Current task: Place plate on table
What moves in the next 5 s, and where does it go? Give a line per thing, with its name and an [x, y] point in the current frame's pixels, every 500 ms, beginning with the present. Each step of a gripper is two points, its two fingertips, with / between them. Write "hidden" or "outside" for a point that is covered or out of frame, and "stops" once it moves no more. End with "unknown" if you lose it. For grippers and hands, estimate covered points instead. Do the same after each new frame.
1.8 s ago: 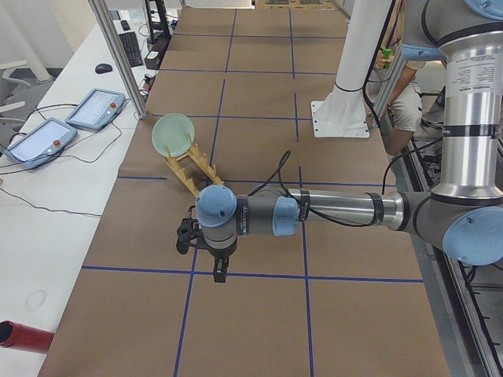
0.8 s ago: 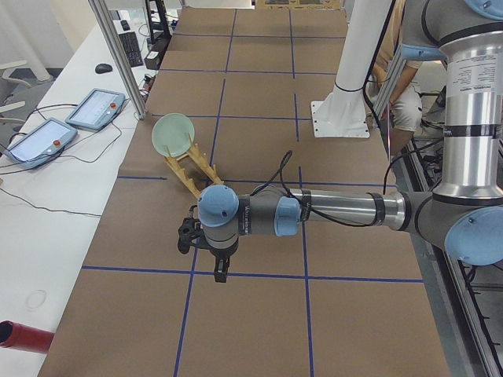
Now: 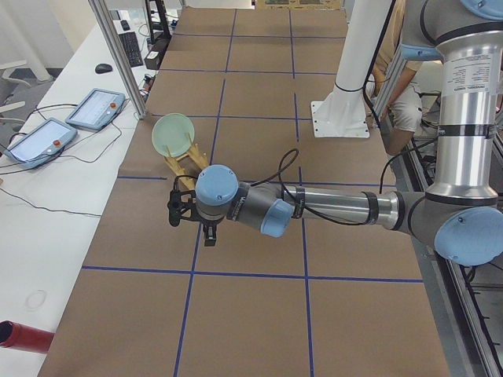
pale green plate: [173, 135] [173, 135] [173, 135] [173, 135] [173, 135] [173, 135] [172, 129] [171, 108] [186, 102] [220, 113] [241, 122]
black robot gripper: [210, 246]/[211, 240] [196, 212]/[197, 206] [182, 177]/[184, 173] [172, 148]/[175, 144] [171, 133]/[176, 130] [174, 131]/[177, 128] [175, 123]/[179, 120] [176, 100]/[179, 97] [189, 89]/[192, 86] [216, 96]/[218, 94] [232, 110]/[234, 106]

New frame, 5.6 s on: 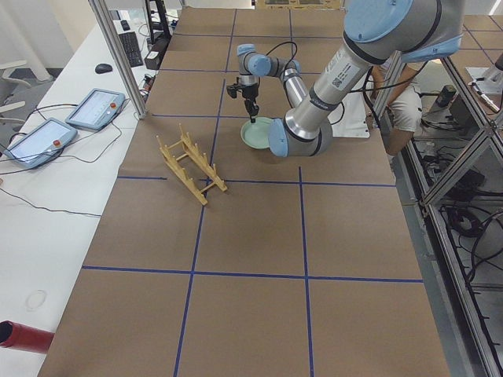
pale green plate: [260, 133] [268, 139] stops
black robot gripper: [252, 123]/[254, 119] [260, 128]/[263, 124] [252, 125]/[254, 120] [235, 148]/[238, 143] [212, 193]/[216, 188] [190, 238]/[194, 232] [195, 259]/[199, 253] [206, 277]/[208, 270] [209, 281]/[210, 275] [211, 285]/[213, 279] [214, 284]/[215, 278]

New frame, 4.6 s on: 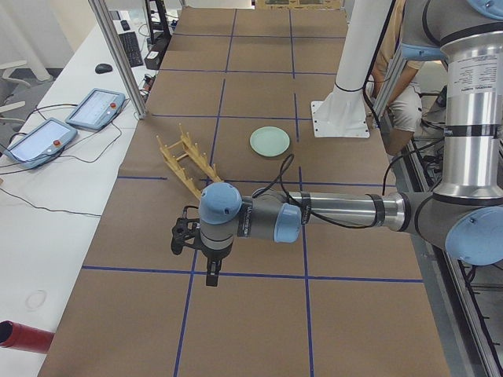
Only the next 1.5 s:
black robot gripper: [211, 286]/[213, 280] [214, 284]/[216, 278] [217, 282]/[219, 276] [220, 280]/[222, 274]

